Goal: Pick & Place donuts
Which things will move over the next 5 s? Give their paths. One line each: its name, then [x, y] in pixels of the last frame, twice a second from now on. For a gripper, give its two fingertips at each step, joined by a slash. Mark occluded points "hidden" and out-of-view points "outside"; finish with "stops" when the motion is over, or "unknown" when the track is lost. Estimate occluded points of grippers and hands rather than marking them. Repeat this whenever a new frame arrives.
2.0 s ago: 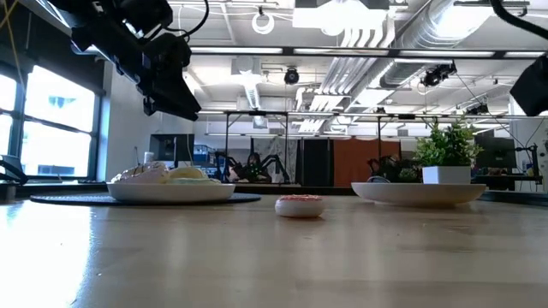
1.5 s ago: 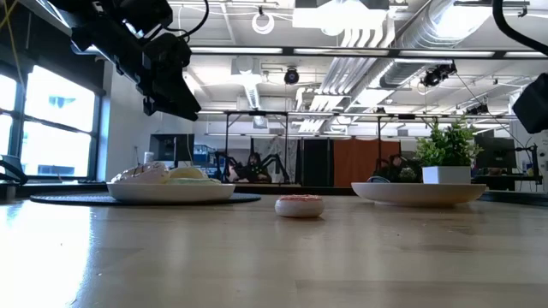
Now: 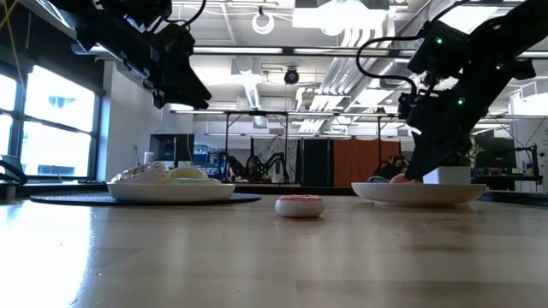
white donut with red icing: [300, 206] [300, 206] [300, 206] [303, 207] [307, 208] [334, 185] [362, 162] [379, 163] [388, 180] hidden hidden
robot's left gripper: [207, 106]/[210, 99] [208, 102]/[208, 94] [157, 94]/[141, 78] [39, 116]/[6, 95] [9, 129]/outside [8, 139]/outside [16, 140]/outside [24, 140]/outside [25, 140]/outside [2, 139]/outside outside
robot's right gripper: [407, 180]/[411, 180] [365, 134]/[367, 136] [319, 141]/[317, 146] [297, 189]/[296, 189] [306, 195]/[304, 199] [313, 205]/[309, 207] [331, 172]/[330, 172] [384, 159]/[385, 159] [392, 185]/[392, 183] [380, 150]/[383, 149] [370, 128]/[373, 129]

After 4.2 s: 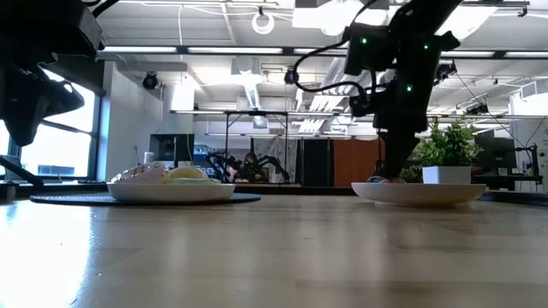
orange donut: hidden hidden hidden hidden [208, 94] [283, 77] [287, 87] [289, 83] [290, 83] [307, 108] [384, 131]
robot's left gripper: [24, 140]/outside outside outside outside [237, 84]/[238, 84] [278, 85]/[279, 85] [287, 83]/[287, 83] [287, 83]/[287, 83] [287, 82]/[287, 83] [284, 81]/[291, 83] [282, 84]/[291, 88]
robot's right gripper: [390, 179]/[391, 177] [374, 133]/[377, 133] [369, 128]/[373, 129] [350, 116]/[352, 117] [321, 84]/[320, 86] [304, 61]/[309, 66] [297, 79]/[302, 83] [291, 75]/[295, 79] [294, 78]/[294, 78] [303, 94]/[303, 94] [378, 123]/[378, 123]

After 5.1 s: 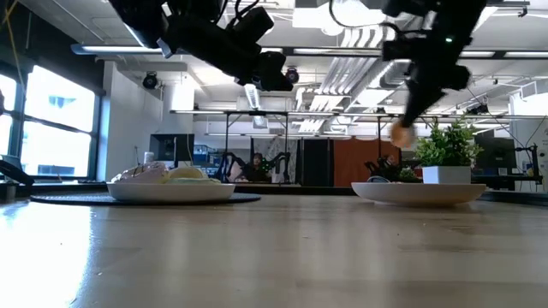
orange donut: [402, 134] [428, 154] [443, 173] [444, 184] hidden hidden hidden hidden hidden hidden hidden
robot's left gripper: [282, 84]/[291, 88] [282, 84]/[291, 88] [282, 84]/[291, 88] [282, 84]/[291, 88] [282, 85]/[291, 88] [249, 69]/[257, 69] [170, 47]/[176, 41] [137, 54]/[137, 42] [149, 70]/[146, 57] [149, 87]/[145, 76] [149, 92]/[145, 81]
robot's right gripper: [400, 125]/[400, 125] [442, 139]/[442, 139] [445, 165]/[445, 164] [452, 176]/[448, 169] [447, 169]/[444, 165] [424, 100]/[424, 99] [428, 67]/[428, 69] [416, 73]/[413, 75] [427, 50]/[422, 56] [424, 58]/[418, 63] [424, 70]/[418, 74]

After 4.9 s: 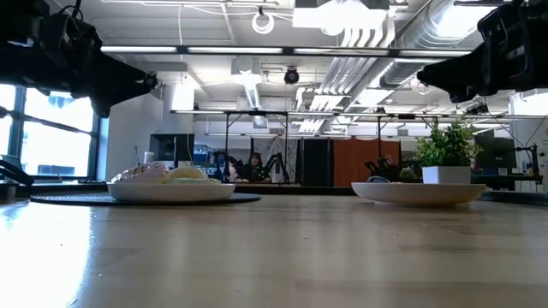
robot's right gripper: [424, 70]/[418, 74] [428, 73]/[422, 77] [434, 84]/[426, 88] stops

